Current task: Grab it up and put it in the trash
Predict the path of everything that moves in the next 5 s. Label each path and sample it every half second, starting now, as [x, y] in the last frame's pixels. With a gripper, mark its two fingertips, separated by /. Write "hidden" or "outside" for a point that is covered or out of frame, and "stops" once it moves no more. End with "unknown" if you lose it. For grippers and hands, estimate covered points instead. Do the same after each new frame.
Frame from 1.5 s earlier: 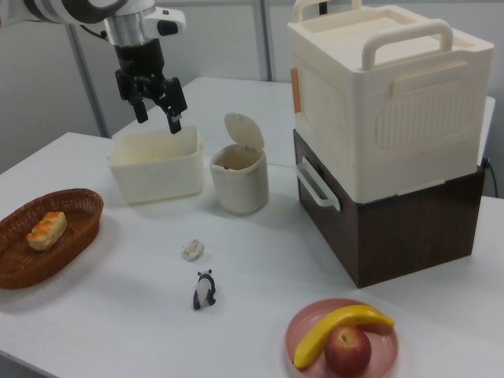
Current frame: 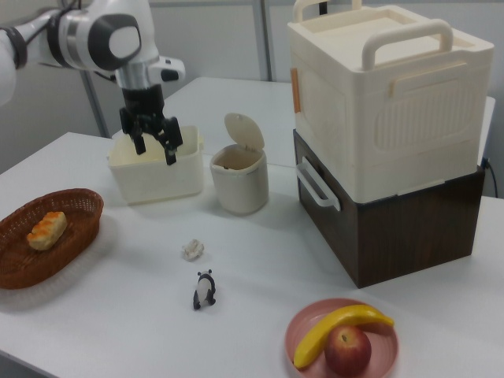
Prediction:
crumpled white paper ball: [193, 250] [193, 250] [193, 250] [193, 250] [193, 250] [194, 248] [195, 246] [198, 232] [205, 168] [216, 140] [222, 141]
gripper: [171, 164]/[144, 155] [182, 187]/[155, 177] [194, 218]/[168, 206] [197, 234]/[172, 222] [202, 246]/[177, 235] [205, 254]/[180, 244] [201, 254]/[193, 251] [206, 237]/[201, 235] [212, 170]/[208, 169] [224, 137]/[219, 136] [232, 140]/[228, 138]

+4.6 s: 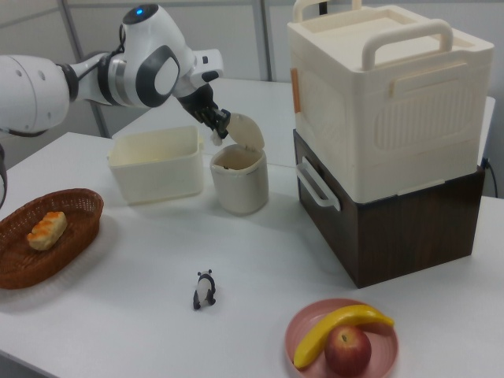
crumpled white paper ball: [217, 137] [223, 141] [228, 145] hidden hidden hidden hidden hidden hidden hidden hidden
gripper: [225, 137]/[220, 135] [233, 141]/[228, 139] [235, 144]/[229, 142] [246, 143]/[219, 137] [244, 133]/[218, 127] [210, 127]/[183, 122] [177, 130]/[150, 122] [178, 146]/[147, 137] stops

